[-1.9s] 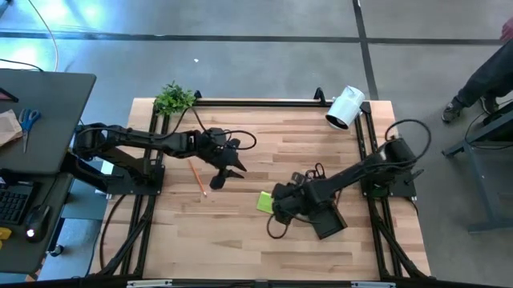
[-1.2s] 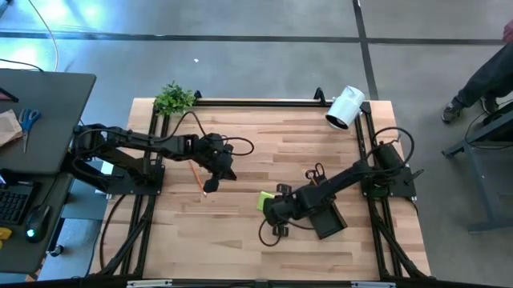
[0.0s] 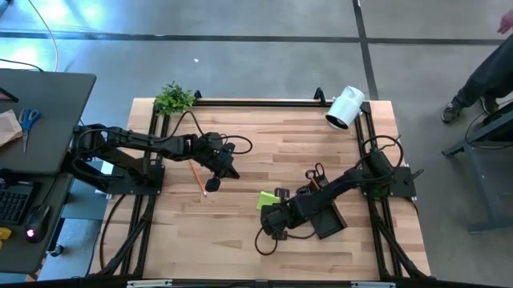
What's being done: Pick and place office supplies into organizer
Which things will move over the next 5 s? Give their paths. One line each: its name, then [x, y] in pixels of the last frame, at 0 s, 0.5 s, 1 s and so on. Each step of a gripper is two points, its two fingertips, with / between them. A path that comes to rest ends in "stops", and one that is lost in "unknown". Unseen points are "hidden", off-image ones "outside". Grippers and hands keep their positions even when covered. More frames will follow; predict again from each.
green sticky note pad: [267, 202] [267, 203] [267, 203] [267, 203] [267, 204] [267, 205] [267, 206] [271, 210] [295, 225] hidden [324, 221]
robot's left gripper: [239, 178]/[239, 179] [239, 178]/[239, 179] [239, 178]/[239, 179] [239, 178]/[239, 179] [239, 178]/[239, 179] [232, 174]/[231, 175] [225, 172]/[224, 173] stops
robot's right gripper: [272, 214]/[272, 214] [273, 214]/[274, 212] [272, 214]/[272, 211] [272, 215]/[272, 215] [276, 204]/[276, 203] [261, 199]/[262, 189] [265, 206]/[265, 195] [268, 204]/[268, 201] [291, 225]/[291, 225] [317, 223]/[318, 223] [327, 217]/[329, 215]

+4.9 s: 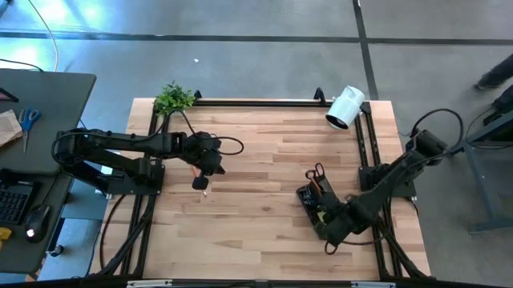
robot's left gripper: [225, 173]/[224, 174] [225, 173]/[225, 174] [225, 173]/[225, 174] [226, 174]/[226, 175] [227, 164]/[227, 164] [209, 163]/[209, 164] [204, 166]/[204, 171] [207, 162]/[205, 173] [197, 163]/[193, 170] [194, 173]/[189, 178] [201, 179]/[196, 184]
robot's right gripper: [326, 218]/[327, 217] [325, 219]/[332, 214] [329, 222]/[338, 215] [321, 226]/[327, 221] [297, 213]/[300, 206] [266, 183]/[267, 175] [256, 180]/[257, 172] [258, 181]/[258, 173] [267, 192]/[267, 184] [268, 198]/[268, 190] [268, 198]/[268, 190]

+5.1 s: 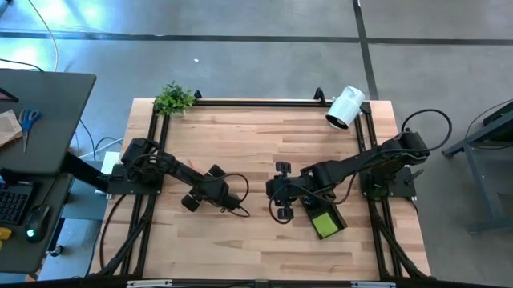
orange pencil: [197, 178] [197, 178] [197, 178] hidden hidden hidden hidden hidden [252, 174] [251, 167] [251, 166]
robot's left gripper: [203, 182]/[198, 187] [201, 180]/[196, 184] [200, 183]/[199, 185] [228, 205]/[228, 205] [244, 201]/[244, 201] [251, 188]/[251, 188] [250, 194]/[250, 194] [239, 190]/[239, 190] [239, 174]/[239, 176] [237, 166]/[239, 175] [236, 167]/[236, 170]
robot's right gripper: [268, 197]/[268, 190] [268, 197]/[268, 190] [269, 198]/[269, 190] [295, 200]/[297, 192] [296, 206]/[298, 198] [280, 202]/[283, 194] [261, 196]/[262, 187] [274, 206]/[275, 198] [262, 193]/[263, 185] [265, 203]/[265, 194] [265, 202]/[265, 193]

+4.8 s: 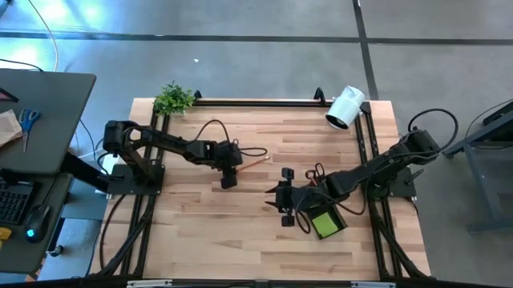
orange pencil: [250, 165] [252, 167] [254, 169] [255, 171] [255, 174] [256, 177] stops
robot's left gripper: [236, 165]/[237, 170] [237, 169]/[237, 169] [239, 171]/[239, 171] [239, 172]/[239, 172] [241, 173]/[241, 173] [238, 181]/[238, 181] [240, 174]/[239, 179] [237, 173]/[236, 181] [236, 173]/[236, 178] [235, 175]/[235, 177] [234, 177]/[234, 178]
robot's right gripper: [265, 202]/[265, 193] [269, 190]/[270, 183] [271, 171]/[272, 165] [271, 172]/[271, 166] [273, 170]/[273, 164] [274, 174]/[274, 168] [273, 175]/[274, 169] [273, 178]/[273, 171] [272, 178]/[273, 171] [273, 182]/[273, 175] [279, 181]/[279, 175]

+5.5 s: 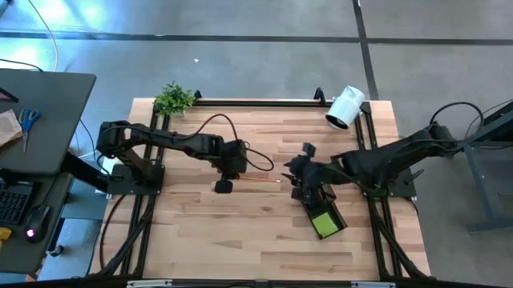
orange pencil: [259, 179] [255, 175] [252, 172] [249, 169] [250, 169] [273, 188] [285, 200] [283, 198] hidden [285, 194] [285, 194]
robot's left gripper: [238, 178]/[238, 178] [243, 175]/[243, 175] [242, 173]/[242, 173] [243, 178]/[243, 178] [243, 178]/[243, 178] [243, 179]/[243, 179] [243, 183]/[243, 183] [244, 183]/[243, 186] [232, 188]/[232, 189] stops
robot's right gripper: [281, 174]/[282, 166] [289, 176]/[293, 169] [282, 164]/[287, 157] [257, 162]/[259, 153] [253, 169]/[255, 155] [248, 168]/[250, 157] [261, 180]/[263, 172] [270, 189]/[273, 183] [269, 192]/[271, 188] [272, 191]/[274, 187] [281, 183]/[283, 180]

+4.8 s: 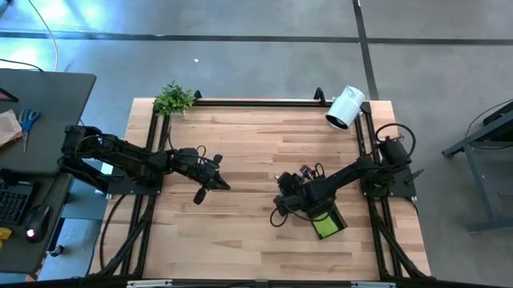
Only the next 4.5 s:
orange pencil: [285, 194] [285, 194] [281, 195] [270, 211] [270, 211] [270, 212] [270, 212] [285, 201] [299, 190] [308, 184]
robot's right gripper: [282, 181]/[285, 178] [281, 187]/[283, 184] [272, 193]/[274, 190] [263, 208]/[265, 205] [265, 211]/[266, 207] [265, 210]/[267, 207] [264, 209]/[265, 208] [265, 203]/[265, 202] [303, 186]/[304, 185] [305, 174]/[306, 173]

